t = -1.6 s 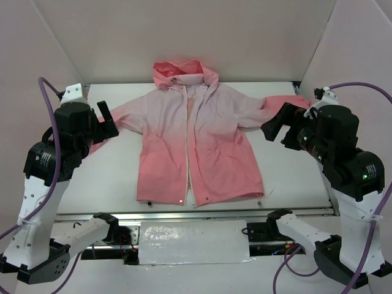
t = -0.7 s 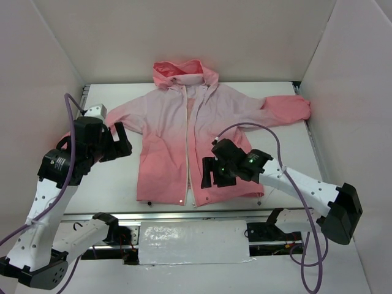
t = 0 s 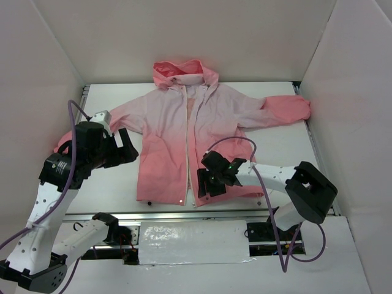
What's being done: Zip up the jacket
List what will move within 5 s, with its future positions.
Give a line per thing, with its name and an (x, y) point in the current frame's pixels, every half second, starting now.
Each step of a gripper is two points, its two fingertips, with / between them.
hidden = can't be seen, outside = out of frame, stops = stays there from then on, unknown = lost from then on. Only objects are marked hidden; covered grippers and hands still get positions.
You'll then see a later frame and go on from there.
robot's left gripper: (115, 158)/(137, 153) (116, 160)/(138, 155) (118, 163)/(140, 158) (121, 164)/(142, 160) (127, 167)/(147, 163) (158, 184)/(166, 179) (181, 190)/(187, 187) (196, 189)/(200, 187) (203, 184)/(203, 184) (204, 174)/(204, 174) (205, 175)/(205, 175)
robot's right gripper: (199, 196)/(211, 195) (202, 197)/(202, 197) (196, 196)/(201, 196) (190, 196)/(200, 197) (193, 198)/(193, 198) (191, 189)/(191, 189) (199, 190)/(199, 190) (203, 187)/(203, 187) (208, 186)/(208, 186) (208, 169)/(217, 168) (205, 184)/(212, 183)

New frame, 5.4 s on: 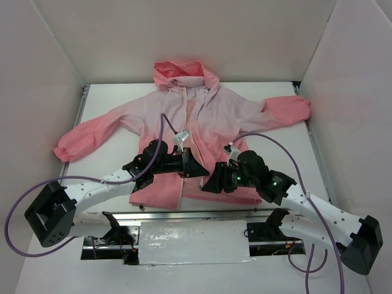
robot's left gripper: (208, 172)/(208, 172) (209, 174)/(209, 174) (211, 172)/(211, 172) (213, 172)/(213, 172) (212, 172)/(212, 172) (211, 175)/(211, 175) (211, 176)/(211, 176) (212, 179)/(212, 179) (213, 180)/(213, 180) (206, 173)/(214, 176) (165, 172)/(181, 171)
robot's right gripper: (203, 188)/(210, 188) (204, 183)/(211, 183) (201, 186)/(207, 184) (203, 187)/(208, 183) (204, 188)/(206, 185) (205, 187)/(206, 186) (204, 190)/(207, 187) (204, 191)/(206, 189) (205, 192)/(205, 192) (204, 192)/(204, 192) (211, 179)/(211, 179)

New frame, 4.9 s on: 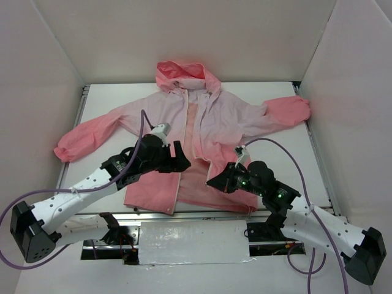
robot's left gripper: (174, 164)/(190, 163) (150, 194)/(167, 195) (155, 203)/(171, 205) (156, 208)/(170, 210) (158, 210)/(168, 212) (172, 205)/(172, 205) (192, 161)/(192, 161) (197, 169)/(197, 169) (192, 178)/(192, 178) (195, 177)/(195, 177) (195, 178)/(195, 178)
robot's right gripper: (208, 182)/(208, 182) (212, 179)/(212, 179) (212, 179)/(212, 179) (212, 180)/(212, 180) (212, 180)/(212, 180) (211, 181)/(211, 181) (203, 176)/(203, 176) (203, 177)/(203, 177) (204, 177)/(204, 177) (203, 183)/(203, 183) (204, 181)/(204, 181)

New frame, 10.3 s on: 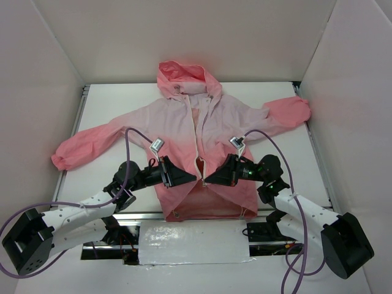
robot's left gripper: (196, 177)/(196, 177) (195, 177)/(195, 177) (195, 177)/(195, 177) (196, 177)/(196, 177) (196, 177)/(196, 177) (196, 177)/(196, 177) (196, 177)/(196, 177) (198, 187)/(198, 187) (197, 192)/(197, 192) (197, 195)/(197, 195) (197, 196)/(197, 196)
robot's right gripper: (205, 178)/(205, 178) (205, 178)/(205, 178) (205, 177)/(205, 177) (204, 176)/(204, 176) (203, 172)/(203, 172) (201, 170)/(201, 170) (201, 168)/(201, 168) (205, 179)/(205, 179) (206, 180)/(208, 179) (209, 176)/(216, 175) (217, 187)/(224, 186)

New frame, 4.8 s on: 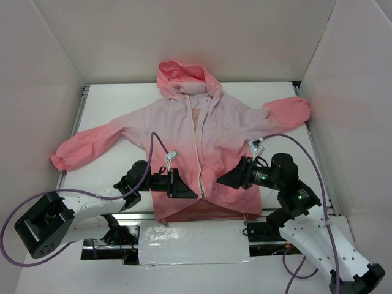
robot's right gripper: (216, 179)/(222, 179) (212, 199)/(219, 199) (196, 206)/(204, 207) (195, 197)/(203, 199) (195, 199)/(203, 201) (198, 198)/(204, 200) (199, 196)/(203, 198) (201, 197)/(203, 198) stops

